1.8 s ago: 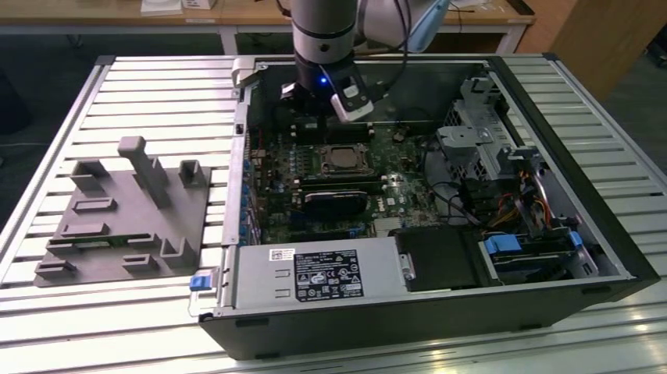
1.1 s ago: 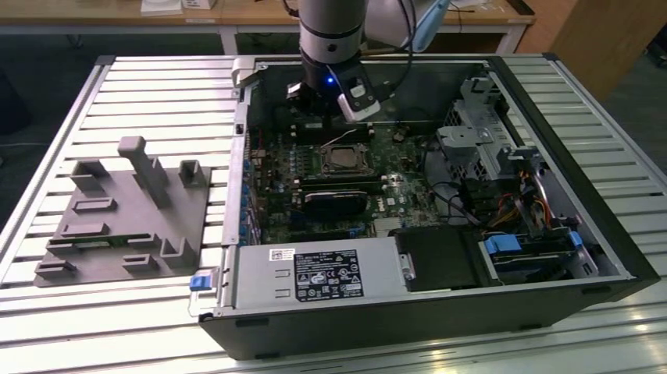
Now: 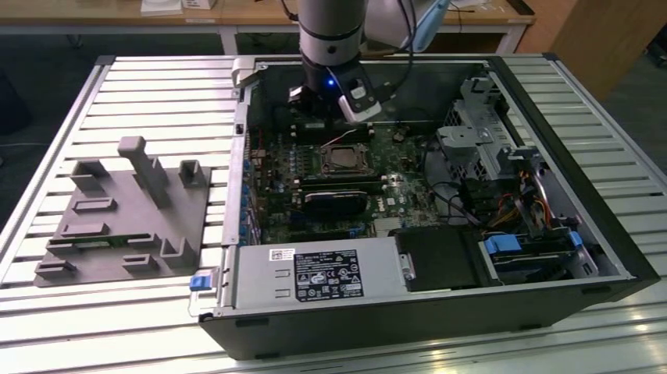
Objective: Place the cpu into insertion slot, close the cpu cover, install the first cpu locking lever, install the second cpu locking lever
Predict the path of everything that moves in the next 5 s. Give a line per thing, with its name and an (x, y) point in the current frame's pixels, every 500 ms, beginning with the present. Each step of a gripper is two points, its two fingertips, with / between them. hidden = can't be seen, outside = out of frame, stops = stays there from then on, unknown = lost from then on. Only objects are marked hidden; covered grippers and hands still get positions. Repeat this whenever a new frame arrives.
gripper: (330, 135)/(329, 135) (332, 136)/(332, 136) (337, 137)/(337, 137) (339, 138)/(339, 138) (339, 139)/(339, 139) (339, 139)/(339, 139) (340, 140)/(339, 140) (342, 140)/(341, 140) stops

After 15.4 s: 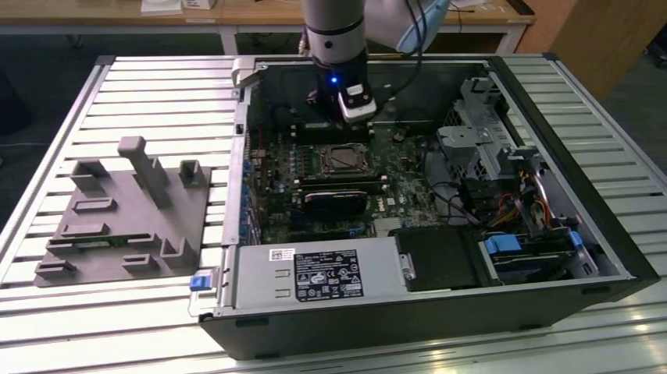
gripper: (349, 142)/(349, 142) (350, 147)/(350, 147) (349, 149)/(349, 149) (350, 152)/(349, 151) (350, 155)/(350, 155) stops

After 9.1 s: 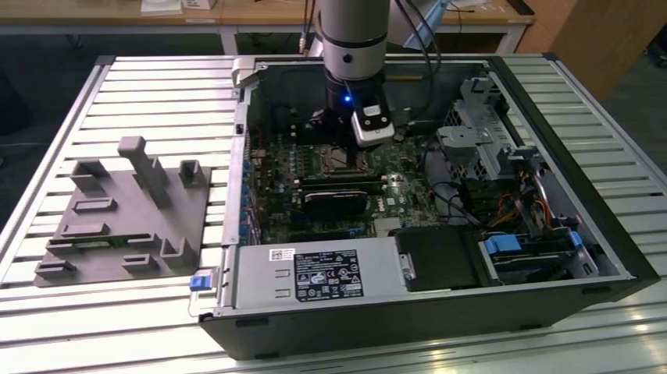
gripper: (352, 170)/(352, 170) (352, 170)/(352, 170) (352, 170)/(352, 170) (351, 171)/(351, 171) (347, 172)/(346, 172) (343, 173)/(342, 173) (339, 175)/(339, 175) stops

